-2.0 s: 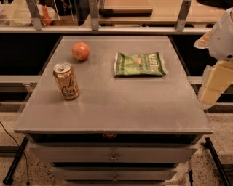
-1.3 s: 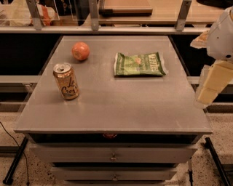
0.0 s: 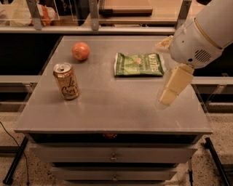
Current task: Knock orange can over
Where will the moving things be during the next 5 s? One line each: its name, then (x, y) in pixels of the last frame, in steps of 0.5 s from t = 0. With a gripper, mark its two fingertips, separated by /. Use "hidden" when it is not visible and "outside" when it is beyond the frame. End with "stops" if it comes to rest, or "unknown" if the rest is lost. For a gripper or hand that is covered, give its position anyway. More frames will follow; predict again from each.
robot gripper: (160, 106)/(154, 49) (135, 110)/(132, 60) (117, 111)/(120, 68) (106, 109)/(114, 70) (96, 104)/(108, 67) (89, 100)/(104, 65) (88, 101)/(104, 65) (81, 103)/(100, 68) (71, 101)/(93, 65) (66, 99)/(87, 61) (61, 97)/(81, 55)

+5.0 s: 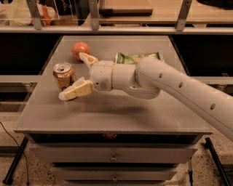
robot gripper: (61, 97)/(81, 55) (58, 99)/(75, 56) (54, 96)/(68, 61) (55, 89)/(67, 65) (56, 87)/(66, 67) stops

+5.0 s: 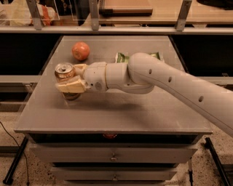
orange LaCroix can: (68, 81) (68, 81) (68, 81) (68, 81) (67, 82) (67, 82) (67, 82) (69, 79) (71, 76) (73, 67) (75, 71)
robot gripper: (57, 86)/(68, 68) (57, 86)/(68, 68) (57, 86)/(68, 68) (57, 87)/(68, 68) (56, 89)/(67, 68) (57, 102)/(73, 61) (54, 98)/(68, 64) (57, 90)/(70, 64) (60, 82)/(71, 64) (63, 77)/(70, 56) (67, 82)/(72, 61)

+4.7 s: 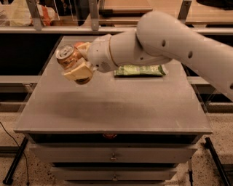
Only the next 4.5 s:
orange LaCroix can: (74, 65) (75, 74) (77, 83) (75, 89) (77, 88) (78, 85) (78, 84) (78, 83) (78, 85) (79, 87)
robot gripper: (64, 75)/(70, 53) (69, 86)/(74, 65) (73, 97)/(77, 78) (74, 104)/(73, 83) (77, 102)/(74, 82) (79, 100)/(75, 80) (80, 101)/(75, 73) (82, 103)/(74, 66) (84, 102)/(76, 63) (86, 100)/(78, 61)

